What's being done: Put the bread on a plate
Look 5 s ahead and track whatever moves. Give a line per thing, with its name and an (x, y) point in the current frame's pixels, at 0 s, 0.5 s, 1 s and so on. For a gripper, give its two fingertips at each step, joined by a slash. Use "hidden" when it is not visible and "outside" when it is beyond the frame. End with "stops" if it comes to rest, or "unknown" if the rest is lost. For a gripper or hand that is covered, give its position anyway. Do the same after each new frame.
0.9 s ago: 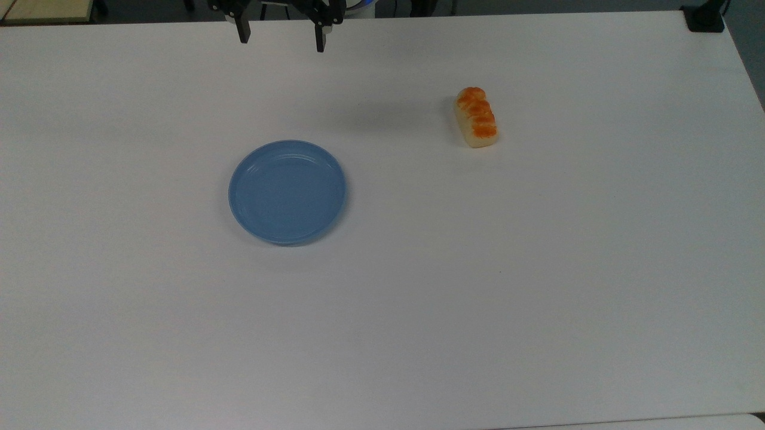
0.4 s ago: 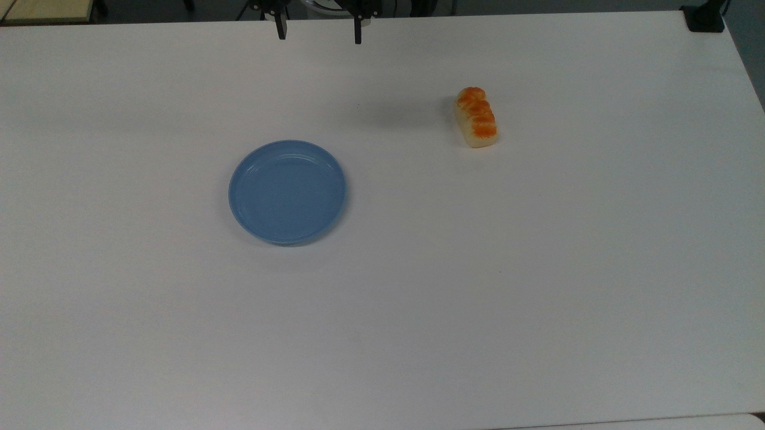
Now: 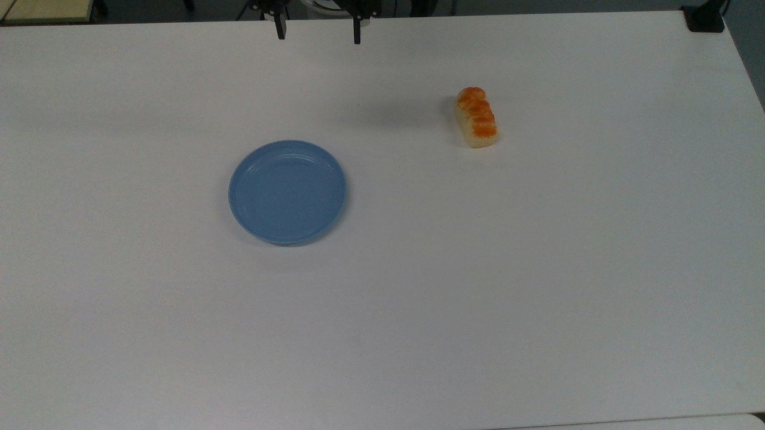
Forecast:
golden bread roll: (477, 117) (477, 117) (477, 117) (477, 117) (477, 117) (477, 117) (477, 117) (477, 117) (477, 117) (473, 126) (431, 134)
gripper: (286, 36)/(353, 41) (285, 36)/(353, 41) (285, 37)/(353, 41) (316, 45)/(380, 46) (392, 55)/(450, 48) (448, 83)/(500, 74) (462, 94)/(511, 86) (458, 113)/(505, 108) (460, 119)/(496, 115) (469, 125)/(489, 123) (422, 138)/(445, 140)

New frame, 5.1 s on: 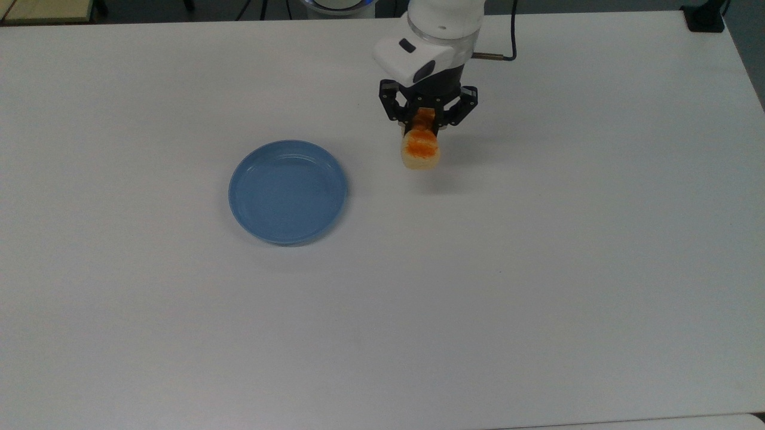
golden bread roll: (421, 135) (327, 117) (291, 164) (288, 178) (295, 194) (302, 199) stops
gripper: (411, 135)/(434, 137) (318, 113)/(344, 118) (281, 158)/(306, 163) (278, 173)/(301, 177) (285, 189)/(307, 193) (266, 184)/(316, 192) (247, 159)/(302, 171) (209, 34)/(274, 48) outside (203, 7)/(275, 10) (223, 36)/(292, 44)

